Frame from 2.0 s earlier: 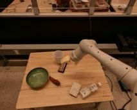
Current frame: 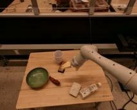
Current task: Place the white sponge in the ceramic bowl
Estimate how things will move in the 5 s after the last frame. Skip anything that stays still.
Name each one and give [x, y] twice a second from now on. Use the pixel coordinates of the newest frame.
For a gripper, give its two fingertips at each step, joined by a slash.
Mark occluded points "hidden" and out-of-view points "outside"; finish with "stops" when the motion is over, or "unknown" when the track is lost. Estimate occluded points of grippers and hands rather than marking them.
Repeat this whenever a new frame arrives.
white sponge: [75, 89] [75, 89] [75, 89] [75, 89] [75, 89] [75, 89] [75, 89] [75, 89] [75, 89] [75, 90] [73, 92]
robot's right gripper: [75, 69]/[63, 69] [75, 73]/[64, 73] [77, 77]/[66, 76] [80, 82]/[69, 81] [83, 80]/[70, 81] [85, 80]/[72, 85] [85, 82]/[73, 85] [82, 81]/[70, 86] [80, 83]/[68, 87] [77, 83]/[68, 86] [78, 83]/[69, 87]

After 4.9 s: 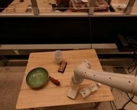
white sponge: [73, 92] [72, 93] [70, 93] [70, 93] [70, 93] [70, 93] [70, 93] [70, 93] [68, 90] [62, 85] [52, 81]
robot's right gripper: [77, 84]/[70, 86] [80, 83]/[68, 87] [82, 82]/[68, 86] [79, 84]/[65, 89] [74, 86]/[61, 91] [77, 87]/[64, 90] [73, 87]/[65, 90] [72, 88]/[68, 89] [70, 85]/[68, 86] [61, 80]/[59, 81] [53, 76]/[51, 77]

